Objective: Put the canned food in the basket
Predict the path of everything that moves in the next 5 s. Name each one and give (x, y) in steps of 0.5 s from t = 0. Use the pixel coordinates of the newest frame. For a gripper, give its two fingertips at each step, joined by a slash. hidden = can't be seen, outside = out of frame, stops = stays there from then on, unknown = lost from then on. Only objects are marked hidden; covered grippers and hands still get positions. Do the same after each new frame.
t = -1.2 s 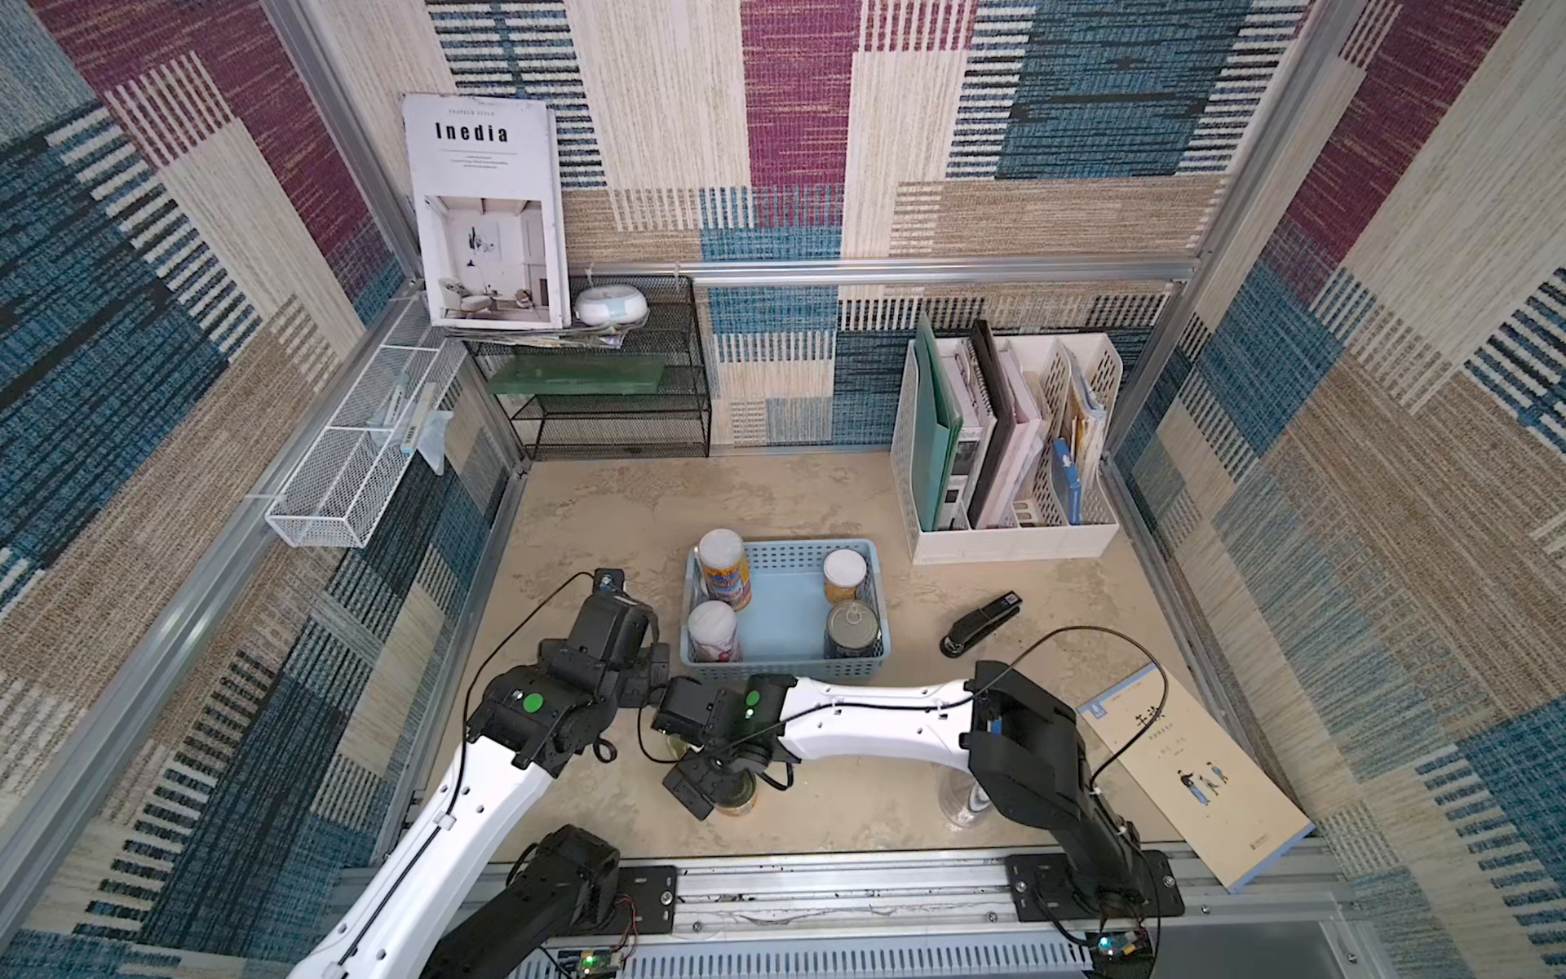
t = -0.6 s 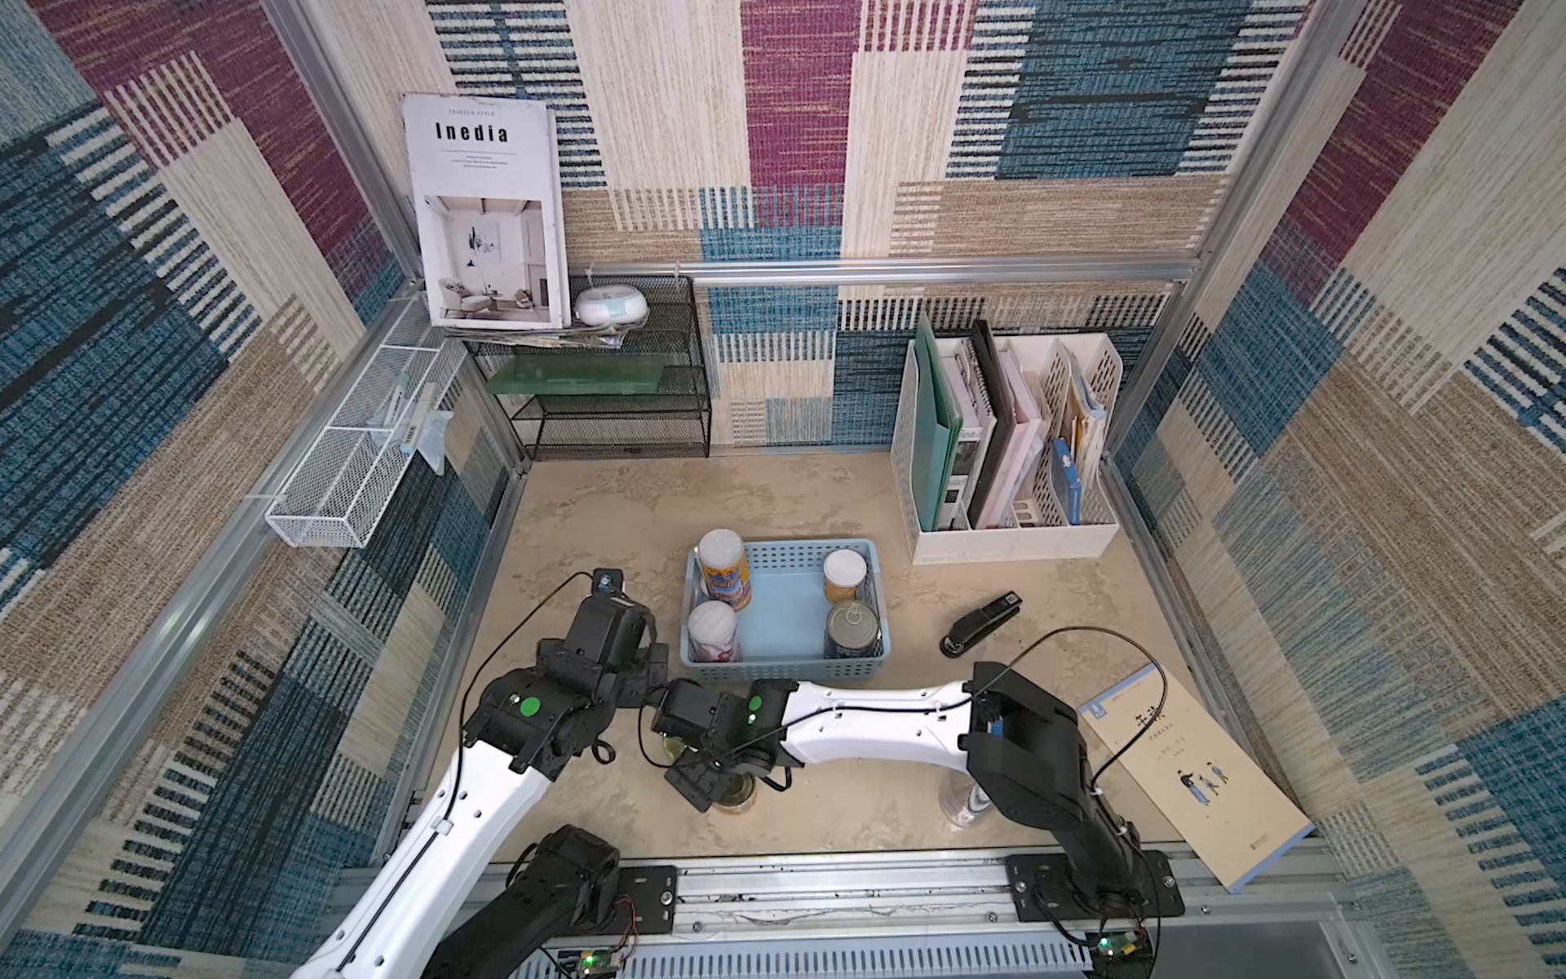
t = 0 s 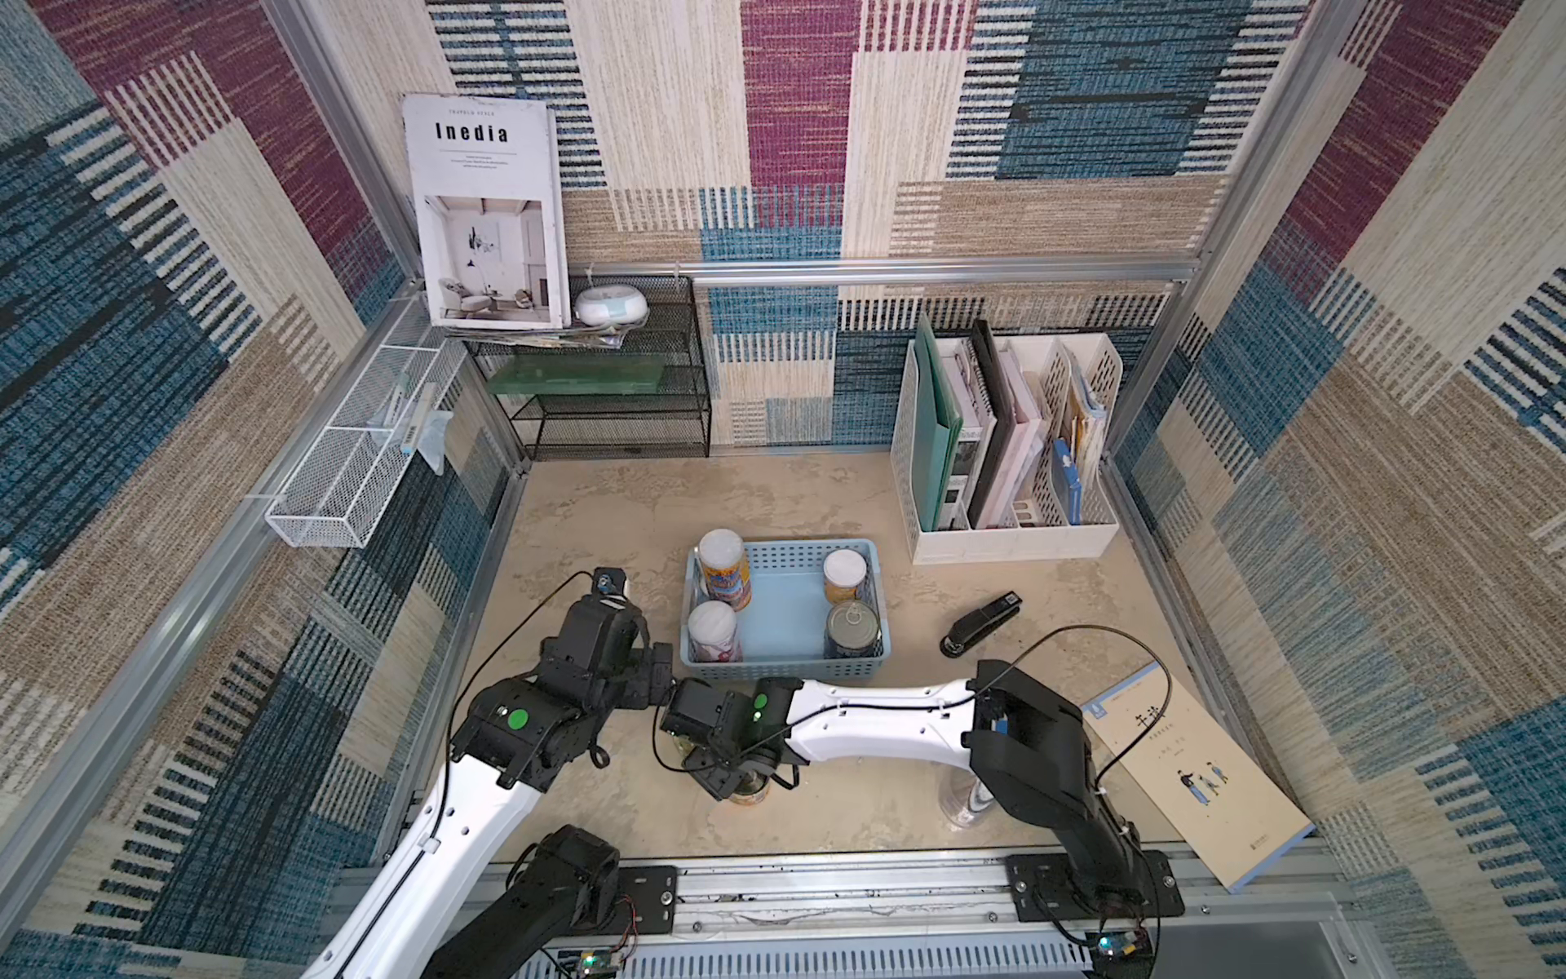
gold oval food tin: (744, 778) (763, 771) (788, 769) (792, 695) (795, 636) (792, 617) stops
robot's right gripper: (704, 772)/(731, 739) (721, 766)/(750, 732) (745, 757)/(777, 725) (747, 684)/(784, 659) (766, 606)/(803, 592) (769, 591)/(806, 586) (768, 594)/(804, 594) (773, 599)/(814, 599) (760, 580)/(815, 580) (766, 531)/(831, 523) (988, 521)/(1069, 515)

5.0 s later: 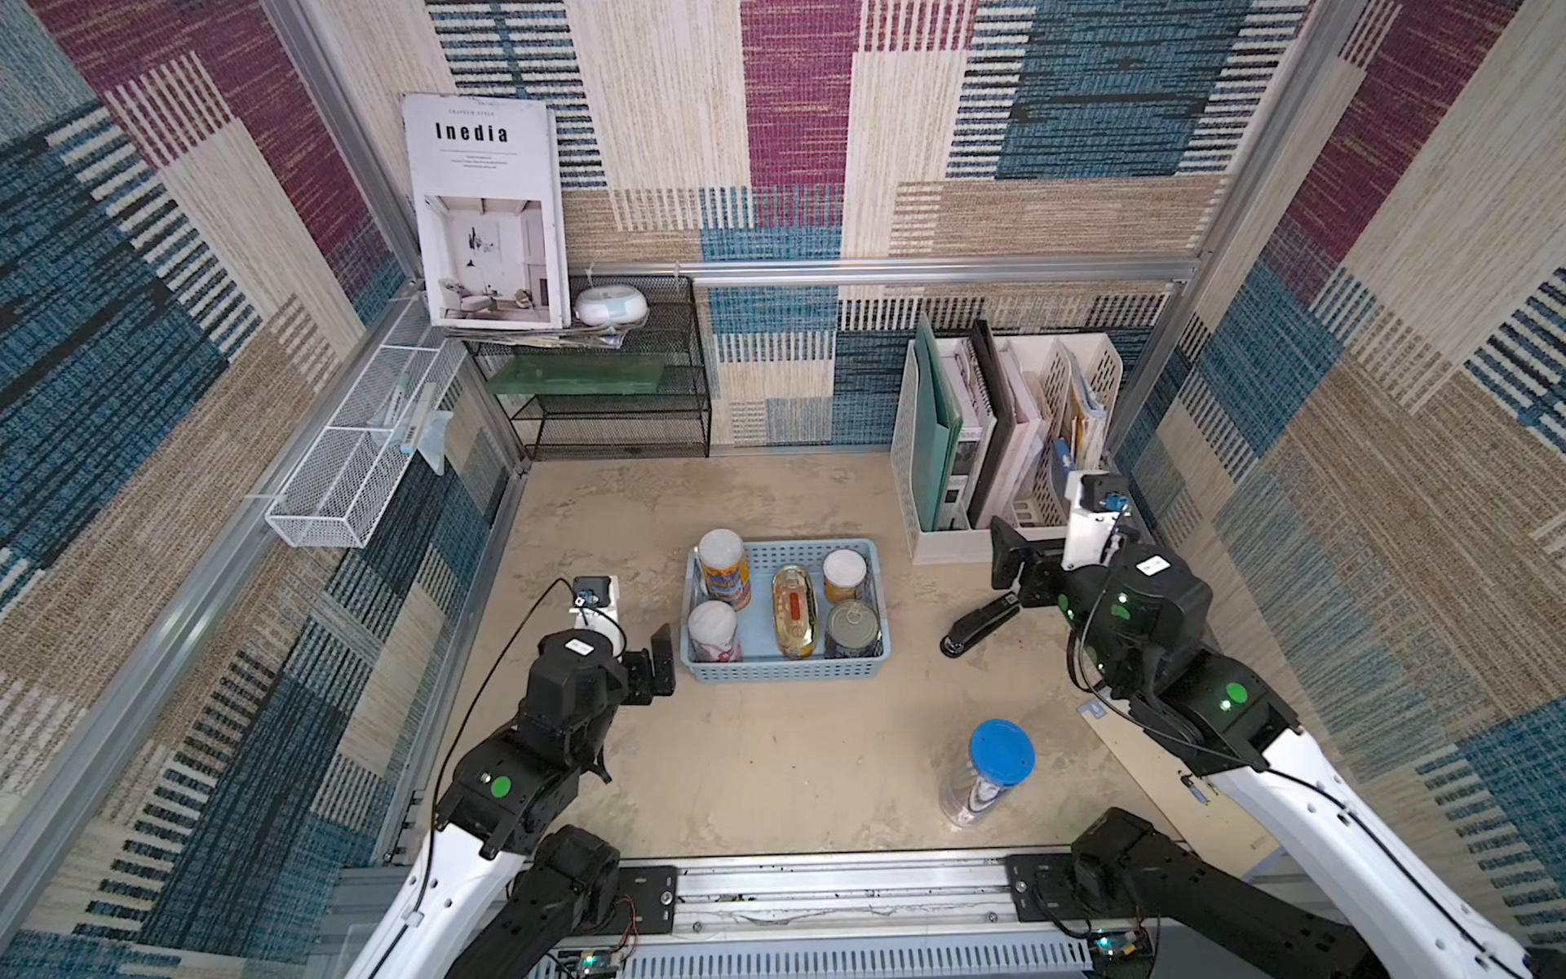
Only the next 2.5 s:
robot's left gripper: (591, 628)/(667, 628) (579, 612)/(652, 604) (564, 628)/(633, 615) (578, 605)/(640, 598) stops
robot's right gripper: (988, 521)/(1069, 515) (1061, 547)/(1131, 564) (1047, 593)/(1111, 610) (1032, 588)/(1096, 597) (1025, 572)/(1089, 577) (1025, 572)/(1089, 578)

